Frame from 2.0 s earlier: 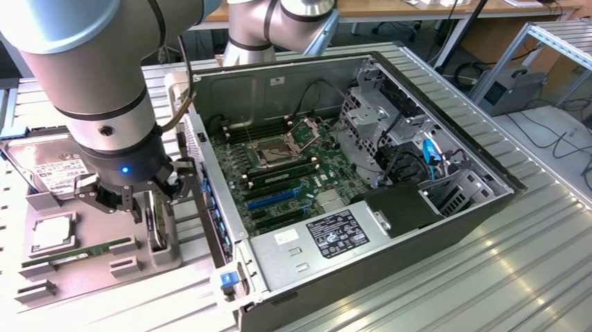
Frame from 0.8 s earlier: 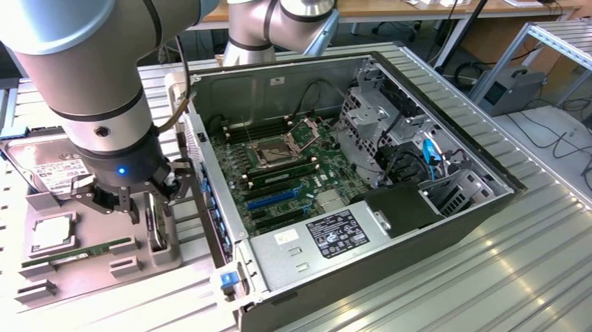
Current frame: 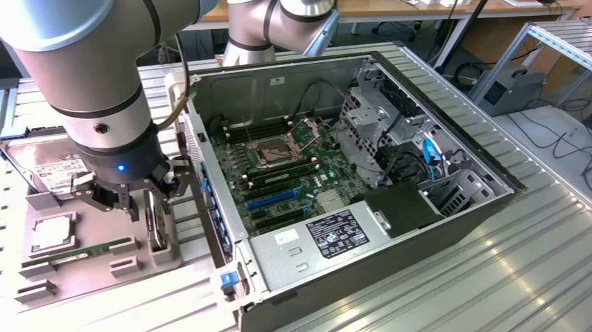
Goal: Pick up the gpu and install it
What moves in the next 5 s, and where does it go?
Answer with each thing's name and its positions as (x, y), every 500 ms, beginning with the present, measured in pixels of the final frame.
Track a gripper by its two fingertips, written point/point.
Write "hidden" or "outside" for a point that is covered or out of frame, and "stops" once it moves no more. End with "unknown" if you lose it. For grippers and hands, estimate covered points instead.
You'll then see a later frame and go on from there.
gripper: (166, 209)/(138, 216) (166, 209)/(138, 215) (165, 209)/(137, 215) (165, 210)/(137, 216) (165, 210)/(137, 217) (165, 211)/(137, 218) (164, 211)/(136, 217) (163, 207)/(136, 213) (163, 203)/(135, 209) (162, 199)/(135, 204) (161, 195)/(134, 200)

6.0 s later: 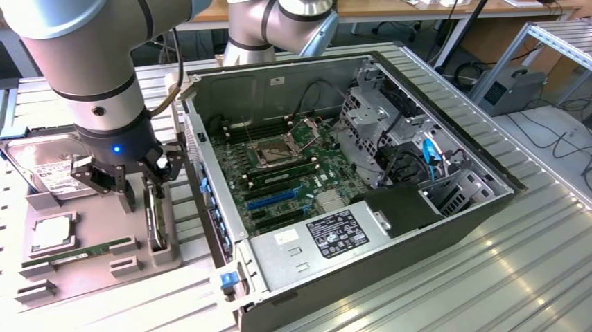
gripper: (161, 194)/(134, 199) (154, 196)/(141, 198) (154, 196)/(142, 198) (154, 196)/(142, 198) (154, 196)/(142, 198) (154, 195)/(141, 197) (153, 194)/(141, 196) (152, 191)/(140, 194) (151, 188)/(139, 190) stops

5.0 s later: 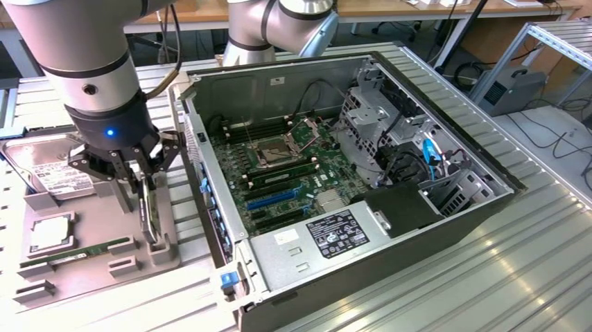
gripper: (151, 186)/(138, 188) (150, 185)/(137, 187) (150, 183)/(137, 186) (149, 182)/(137, 185) (149, 182)/(136, 184) (149, 180)/(136, 183) (148, 179)/(135, 182) (148, 178)/(135, 181) stops

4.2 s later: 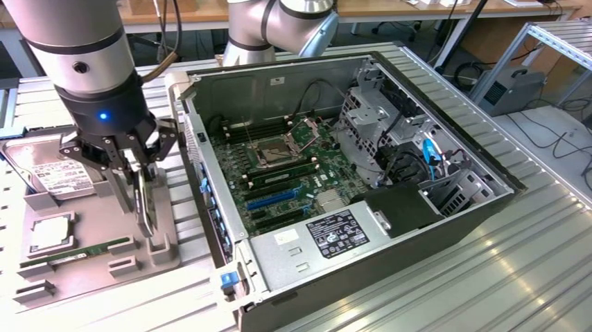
graphics card: (146, 201) (145, 200) (145, 198) (144, 197) (143, 195) (143, 194) (142, 193) (141, 192) stops
gripper: (147, 176)/(134, 179) (147, 175)/(134, 178) (146, 173)/(133, 176) (146, 171)/(132, 174) (145, 170)/(131, 172) (145, 168)/(131, 170) (144, 166)/(130, 169) (143, 165)/(129, 167) stops

